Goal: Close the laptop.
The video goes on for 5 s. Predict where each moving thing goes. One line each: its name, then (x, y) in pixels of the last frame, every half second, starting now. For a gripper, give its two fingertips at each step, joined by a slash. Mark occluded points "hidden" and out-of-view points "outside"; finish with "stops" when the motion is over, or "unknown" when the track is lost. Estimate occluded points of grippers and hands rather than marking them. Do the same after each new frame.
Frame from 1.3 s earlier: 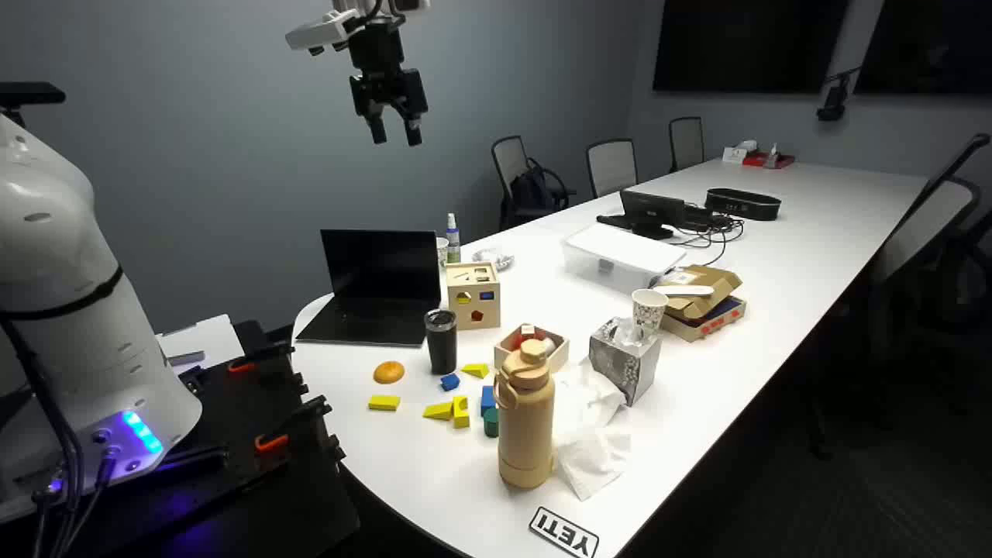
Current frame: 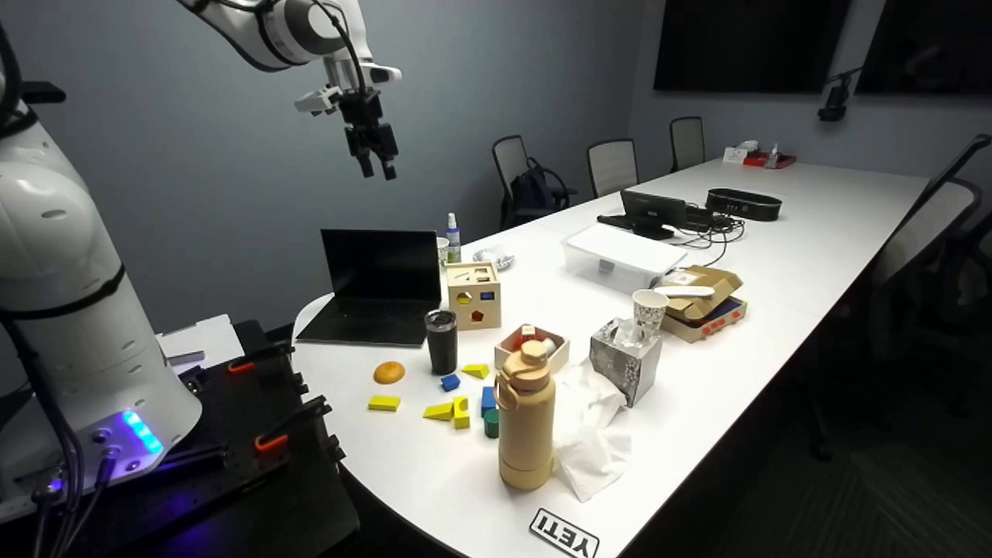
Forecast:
black laptop: (375, 288) (375, 288) (375, 288) (375, 288) (374, 289) (373, 294) (371, 302) (369, 312) (367, 318) stops
gripper: (392, 178)/(371, 176) (397, 210)/(381, 204) (400, 222)/(383, 215) (401, 225)/(384, 218) (400, 236)/(384, 229) (395, 248)/(378, 244) (387, 271)/(372, 267) (379, 290)/(364, 285) (374, 309)/(360, 302) (372, 314)/(358, 305) (378, 274)/(364, 266)

